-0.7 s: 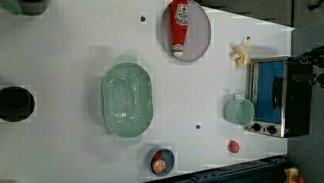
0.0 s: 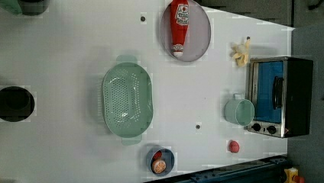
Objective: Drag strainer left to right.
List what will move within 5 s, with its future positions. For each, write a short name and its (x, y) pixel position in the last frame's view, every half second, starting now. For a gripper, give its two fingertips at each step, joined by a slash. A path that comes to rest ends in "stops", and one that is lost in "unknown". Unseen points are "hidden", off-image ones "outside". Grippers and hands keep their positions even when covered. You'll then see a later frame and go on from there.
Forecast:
green oval strainer: (127, 100) (127, 100) (127, 100) (127, 100) (129, 100) (134, 98) (146, 100) (163, 100) (179, 98) (194, 97) (207, 96)
black robot gripper: outside (184, 104)/(204, 128) (165, 100)/(180, 125) (138, 93)/(146, 119) (134, 88)/(139, 114) (142, 86)/(146, 110) (150, 88)/(152, 112) (163, 91)/(165, 113) (180, 88)/(182, 109) (195, 87)/(196, 108) (208, 85)/(210, 105)

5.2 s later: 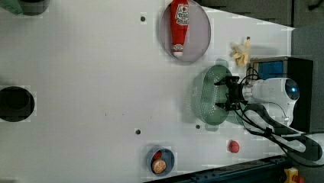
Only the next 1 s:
black robot gripper: (214, 84)/(215, 104) (218, 84)/(221, 103) (245, 78)/(253, 100)

